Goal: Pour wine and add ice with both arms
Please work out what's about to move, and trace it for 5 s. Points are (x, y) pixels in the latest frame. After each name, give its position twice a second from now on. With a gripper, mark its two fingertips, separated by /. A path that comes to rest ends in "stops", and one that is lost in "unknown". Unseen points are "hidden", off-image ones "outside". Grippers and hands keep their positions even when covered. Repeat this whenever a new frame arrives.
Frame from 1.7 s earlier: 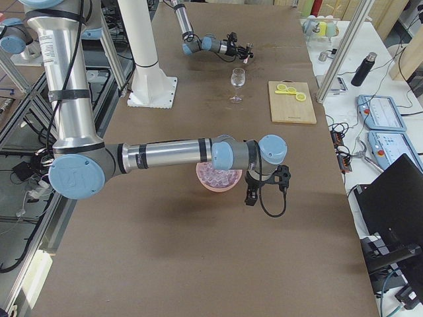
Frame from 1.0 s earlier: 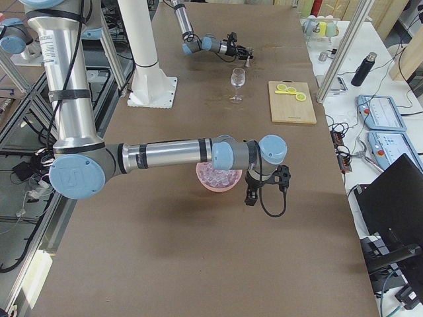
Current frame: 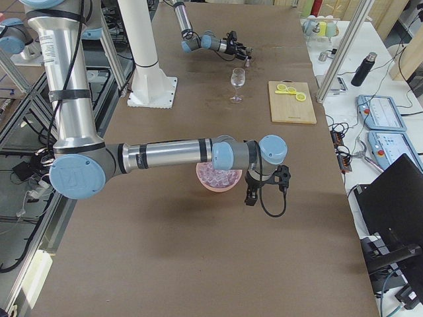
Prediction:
robot's left gripper: (248, 51)/(250, 59) (246, 48)/(247, 55) (243, 47)/(244, 54) (240, 37)/(240, 45) (247, 26)/(247, 35) (252, 18)/(252, 27) (253, 15)/(253, 25) stops
robot's right gripper: (249, 180)/(247, 201) (249, 180)/(247, 201) (249, 181)/(247, 202) (249, 179)/(248, 200) (249, 174)/(249, 195) (245, 151)/(245, 169) (228, 148)/(230, 166) (222, 151)/(225, 167) (220, 157)/(226, 172) (221, 163)/(226, 175) (220, 164)/(224, 176)

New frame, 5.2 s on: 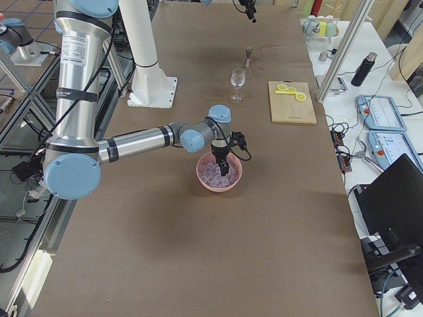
clear ice cube: (223, 174) (223, 173) (223, 170) (229, 149) (234, 128) (241, 110) (240, 96) (240, 82) (239, 72) (238, 71) (238, 75)
robot's left gripper: (254, 15)/(254, 24) (254, 15)/(254, 24) (254, 15)/(254, 24) (254, 14)/(254, 23) (259, 6)/(258, 16) outside/(259, 2) outside/(253, 2) outside/(249, 1) stops
robot's right gripper: (219, 164)/(223, 176) (218, 166)/(222, 176) (220, 169)/(221, 172) (222, 156)/(224, 159) (229, 133)/(230, 137) (240, 106)/(241, 110) (242, 86)/(242, 90) (241, 77)/(241, 80) (242, 69)/(241, 73) (239, 67)/(239, 71) (240, 66)/(240, 70)

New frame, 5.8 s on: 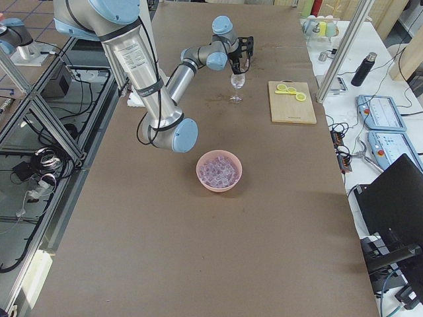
robot's right gripper: (240, 59)/(239, 74) (247, 67)/(247, 82) (256, 101)/(259, 115) (263, 146)/(269, 163) (255, 185)/(261, 205) (251, 201)/(257, 222) (253, 195)/(256, 218) (253, 188)/(255, 210) (253, 187)/(253, 209) (253, 191)/(254, 214) (253, 191)/(255, 213)

